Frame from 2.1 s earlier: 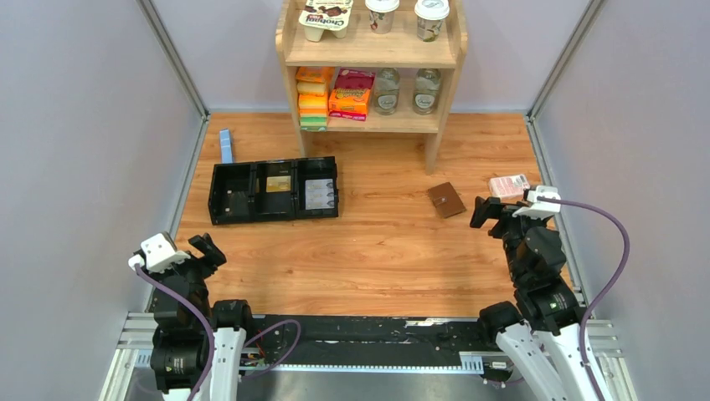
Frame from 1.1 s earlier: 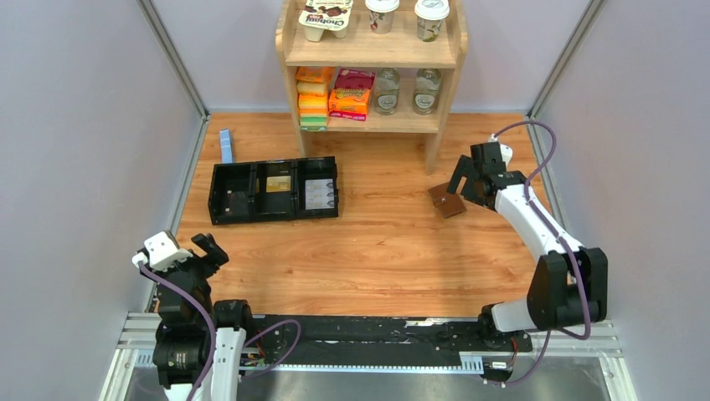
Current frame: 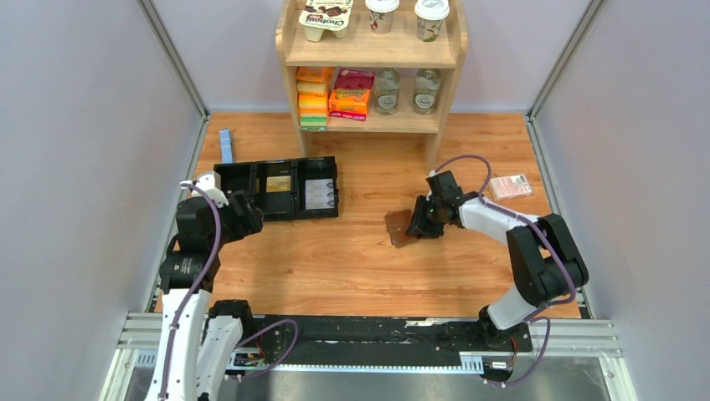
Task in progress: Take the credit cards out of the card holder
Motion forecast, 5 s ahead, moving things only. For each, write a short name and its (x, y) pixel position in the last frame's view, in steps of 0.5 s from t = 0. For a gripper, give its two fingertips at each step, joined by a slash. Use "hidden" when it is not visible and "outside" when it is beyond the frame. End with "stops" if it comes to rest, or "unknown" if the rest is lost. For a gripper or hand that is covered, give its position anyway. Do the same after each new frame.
brown leather card holder: (402, 227) (393, 240) (393, 240) (392, 241) (392, 242) (391, 243) (391, 243) (390, 242) (386, 242) (375, 246) (378, 245)
robot's left gripper: (235, 220)/(262, 212) (293, 226)/(318, 223) (335, 229)/(357, 229) (356, 228)/(377, 230) (368, 235)/(388, 238) (382, 235)/(395, 238) (381, 238)/(393, 243) (385, 237)/(385, 237) (362, 235)/(362, 235) (356, 241)/(356, 241) (373, 225)/(373, 225)
robot's right gripper: (408, 233)/(415, 235) (405, 231)/(421, 237) (399, 235)/(410, 238) (399, 235)/(405, 237) (405, 241)/(405, 241) (403, 240)/(403, 240) (402, 240)/(402, 240) (402, 239)/(402, 239) (400, 239)/(402, 239) (394, 228)/(419, 229) (399, 225)/(429, 227)

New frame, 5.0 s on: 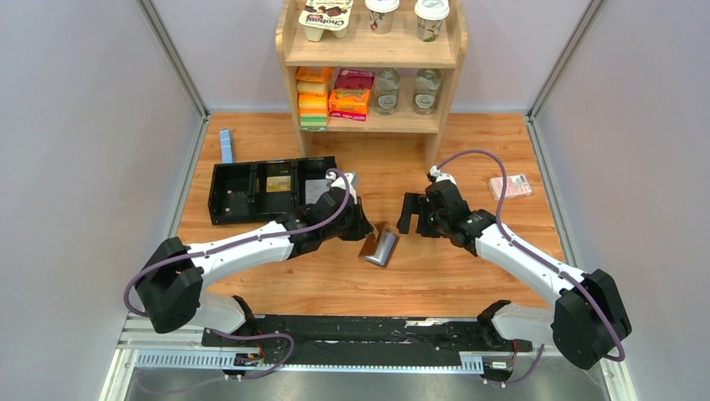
brown leather card holder: (378, 245) (361, 243) (346, 250) (345, 253) stops
robot's left gripper: (372, 227)/(372, 227) (334, 239)/(334, 239) (310, 265)/(310, 265) (309, 267)/(309, 267) (309, 267)/(309, 267) (309, 267)/(309, 267) (310, 266)/(310, 266) (305, 258)/(307, 258) (311, 248)/(313, 248) (326, 245)/(326, 245) (327, 251)/(327, 251)
robot's right gripper: (398, 226)/(428, 228) (376, 235)/(402, 236) (352, 243)/(377, 241) (343, 239)/(369, 234) (337, 242)/(361, 236) (336, 245)/(358, 239) (321, 257)/(339, 251) (317, 267)/(333, 262) (328, 260)/(329, 260) (331, 260)/(331, 260) (346, 239)/(349, 239)

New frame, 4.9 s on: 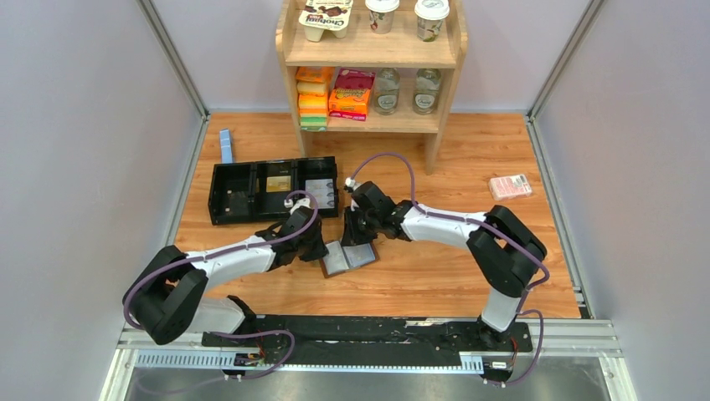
silver credit card: (359, 253) (357, 250) (356, 251) (354, 253) (353, 254) (352, 254) (350, 253) (349, 252) (348, 251) (347, 251) (340, 252)
robot's left gripper: (327, 251)/(327, 251) (328, 250)/(328, 250) (334, 246)/(335, 246) (338, 245)/(343, 243) (337, 251)/(344, 246) (340, 250)/(347, 246) (340, 250)/(342, 248) (341, 244)/(343, 243) stops
robot's right gripper: (343, 243)/(345, 243) (361, 242)/(364, 241) (363, 246)/(366, 246) (361, 248)/(364, 248) (361, 248)/(363, 248) (360, 248)/(362, 248) stops

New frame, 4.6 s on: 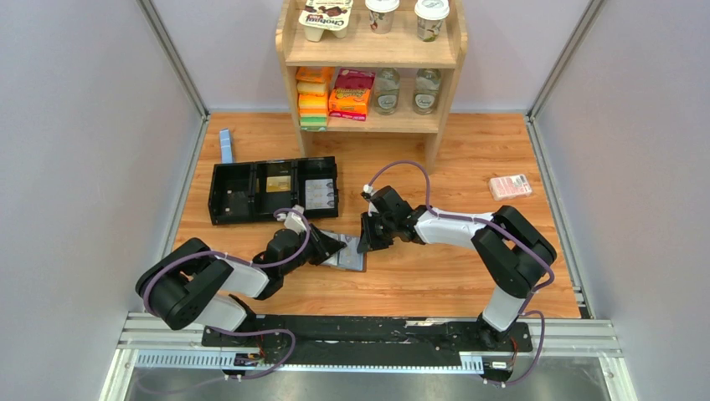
silver credit card: (347, 251) (338, 252) (328, 252) (318, 256) (312, 252) (314, 241) (329, 235) (336, 233) (323, 203) (318, 193) (318, 195)
robot's left gripper: (345, 244)/(346, 243) (341, 244)/(341, 244) (331, 244)/(331, 244) (315, 247)/(315, 247) (304, 253)/(304, 253) (309, 233)/(309, 233) (332, 231)/(332, 231) (337, 230)/(337, 230) (254, 193)/(282, 199) (222, 204)/(254, 202) (224, 203)/(256, 202)
robot's right gripper: (358, 251)/(360, 250) (355, 250)/(356, 250) (355, 250)/(355, 250) (355, 249)/(356, 249) (357, 249)/(360, 249) (351, 229)/(369, 220) (348, 238)/(356, 219) (346, 235)/(346, 235) (328, 203)/(328, 203) (322, 193)/(322, 193) (316, 191)/(319, 192)

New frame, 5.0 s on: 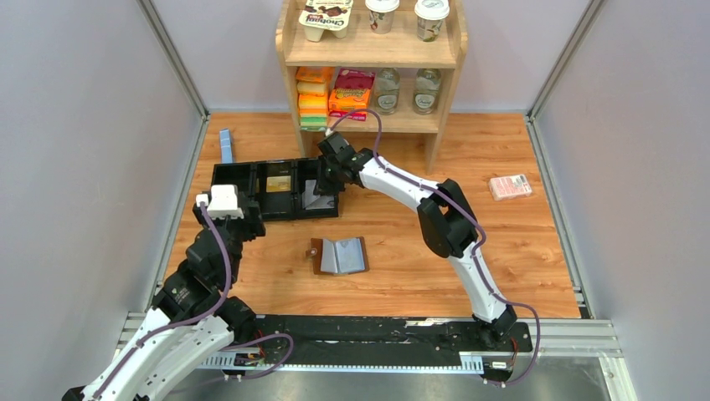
robot's left gripper: (225, 203)/(257, 202) (258, 196)/(286, 199) (316, 222)/(331, 225) (325, 246)/(333, 248) (317, 259)/(322, 260) stops
robot's right gripper: (317, 192)/(320, 192) (329, 184)/(345, 185) (362, 225)/(378, 225) (350, 243)/(363, 242) (343, 250)/(358, 248) (343, 252)/(358, 249) (344, 254)/(360, 251) (342, 251)/(358, 247) (342, 253)/(357, 249) (336, 256)/(353, 251) (336, 252)/(357, 245)

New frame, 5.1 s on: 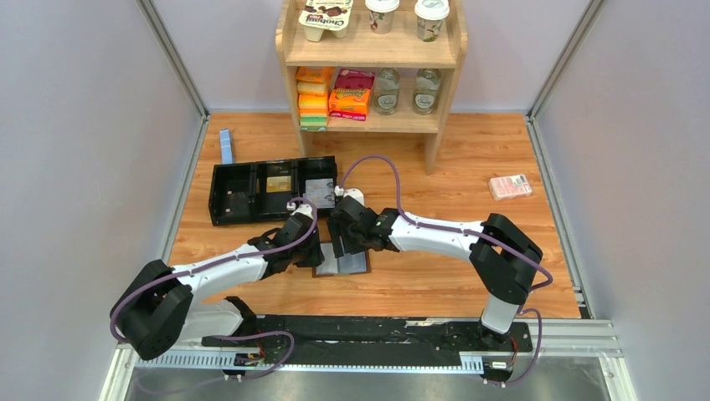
robot's right gripper: (336, 250)/(357, 244) (338, 249)/(359, 242) (335, 252)/(354, 246) (328, 254)/(348, 247) (314, 257)/(331, 251) (322, 259)/(325, 259) (330, 252)/(331, 252) (346, 247)/(354, 246) (346, 248)/(355, 247) (344, 249)/(350, 249) (343, 250)/(347, 249)

